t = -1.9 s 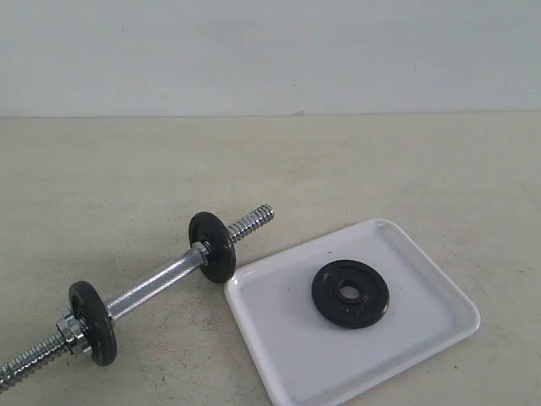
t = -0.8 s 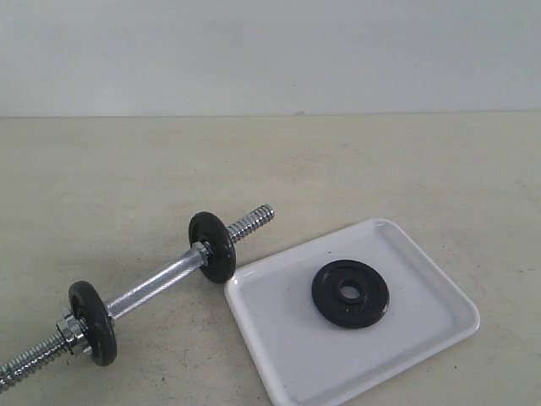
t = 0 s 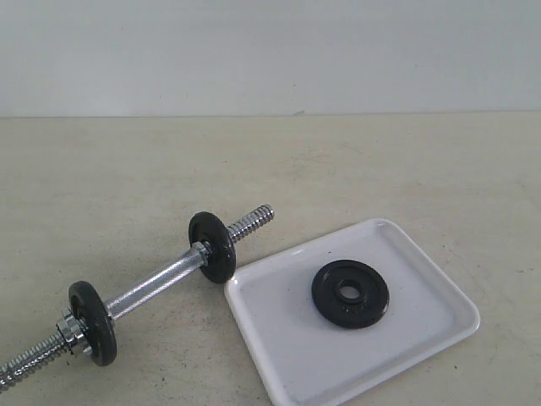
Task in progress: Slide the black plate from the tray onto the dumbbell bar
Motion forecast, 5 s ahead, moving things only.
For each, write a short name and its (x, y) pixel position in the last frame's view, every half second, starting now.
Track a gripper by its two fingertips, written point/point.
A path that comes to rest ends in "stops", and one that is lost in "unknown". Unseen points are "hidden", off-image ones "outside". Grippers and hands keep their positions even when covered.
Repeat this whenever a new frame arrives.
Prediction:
robot's left gripper: outside outside (19, 207)/(39, 215) (25, 193)/(45, 198) (94, 235)/(127, 258) (120, 215)/(152, 243) (167, 242)/(191, 279) (171, 254)/(194, 290) (176, 251)/(197, 285) (190, 259)/(208, 290) (193, 267)/(201, 282)
robot's right gripper: outside outside (476, 190)/(476, 190) (466, 196)/(466, 196) (461, 194)/(461, 194) (431, 221)/(431, 221) (429, 217)/(429, 217) (428, 214)/(428, 214) (427, 210)/(427, 210) stops

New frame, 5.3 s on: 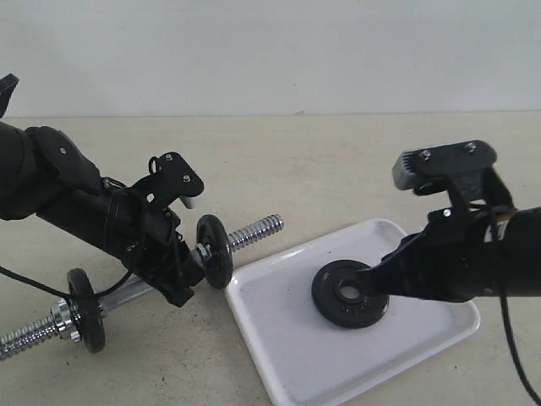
black weight plate: (350, 293) (350, 293) (350, 293) (350, 293) (352, 293) (348, 295) (341, 296) (337, 293) (325, 262) (314, 220) (305, 213)
chrome dumbbell bar with plates: (149, 282) (150, 283) (148, 282) (146, 282) (146, 282) (146, 282) (145, 282) (144, 285) (140, 293) stops
robot's left gripper: (193, 267)/(201, 282) (193, 265)/(203, 278) (191, 257)/(201, 271) (191, 258)/(200, 272) (191, 258)/(200, 272) (191, 259)/(200, 273) (191, 259)/(200, 273) (190, 262)/(198, 277) (189, 271)/(196, 287) stops
robot's right gripper: (392, 266)/(392, 266) (323, 286)/(393, 261) (295, 300)/(361, 266) (314, 305)/(375, 260) (323, 314)/(385, 272) (307, 324)/(368, 284) (307, 316)/(360, 283) (308, 317)/(361, 283) (287, 276)/(338, 268) (291, 192)/(329, 215) (281, 202)/(312, 226)

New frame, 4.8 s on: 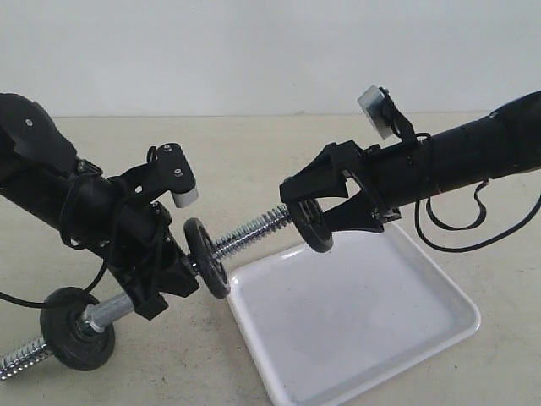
black weight plate: (308, 215) (302, 211) (300, 211) (295, 216) (293, 211) (292, 210) (293, 207) (291, 206) (287, 206) (288, 208) (291, 214)
robot's right gripper: (281, 195)/(313, 222) (278, 192)/(304, 217) (277, 191)/(304, 217) (269, 200)/(296, 224) (269, 198)/(296, 221) (266, 192)/(293, 217) (269, 190)/(297, 212) (268, 186)/(296, 210) (261, 188)/(289, 211) (262, 191)/(292, 214) (263, 196)/(296, 218)

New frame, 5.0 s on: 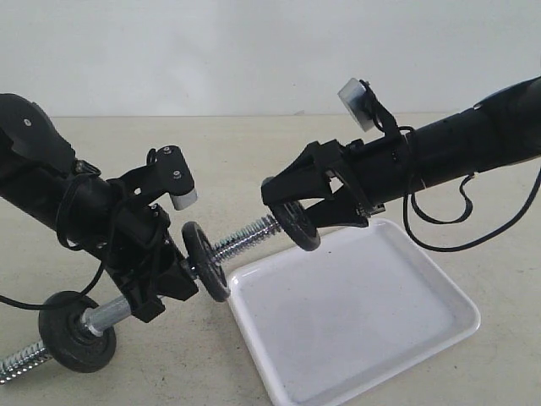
black weight plate: (291, 214) (287, 217) (274, 221) (253, 232) (240, 237) (234, 239) (232, 238) (232, 238) (228, 247) (221, 247) (215, 224)
chrome dumbbell bar with plates: (141, 299) (141, 299) (143, 297) (144, 296) (145, 294) (145, 293) (146, 292) (146, 291) (146, 294) (145, 291) (147, 275)
robot's left gripper: (190, 273)/(194, 291) (191, 273)/(195, 291) (193, 271)/(198, 289) (194, 270)/(199, 288) (196, 269)/(201, 287) (196, 268)/(201, 286) (196, 267)/(201, 284) (197, 264)/(202, 281) (196, 268)/(202, 286) (196, 269)/(201, 286) (190, 241)/(200, 255)
robot's right gripper: (263, 196)/(296, 218) (260, 197)/(290, 224) (249, 199)/(277, 227) (229, 209)/(259, 237) (213, 215)/(246, 241) (205, 218)/(240, 243) (205, 216)/(240, 244) (206, 214)/(242, 243) (215, 201)/(249, 233) (270, 179)/(294, 216) (285, 207)/(289, 211)

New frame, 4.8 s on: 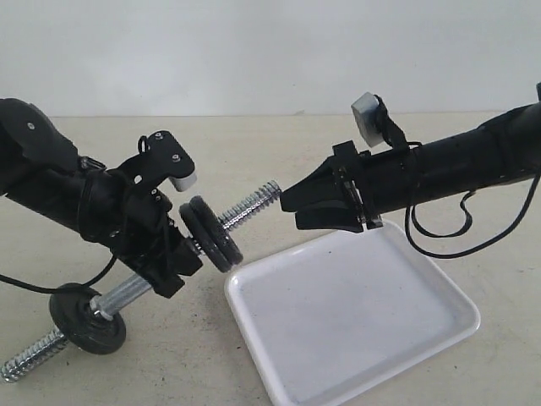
black weight plate: (216, 231) (213, 217) (210, 217) (209, 217) (214, 213) (218, 215) (227, 220) (239, 227) stops
chrome dumbbell bar with plates: (146, 280) (147, 269) (146, 265) (146, 262) (152, 259) (157, 264) (166, 272) (178, 279) stops
robot's left gripper: (192, 248)/(201, 264) (188, 236)/(199, 248) (183, 233)/(196, 244) (186, 232)/(199, 243) (174, 193)/(216, 225) (153, 114)/(180, 129) (17, 124)/(47, 133) outside/(1, 275) outside outside outside
robot's right gripper: (278, 203)/(293, 222) (291, 201)/(291, 201) (299, 195)/(299, 195) (303, 198)/(303, 198) (303, 196)/(303, 196) (384, 81)/(384, 81) outside outside outside outside outside

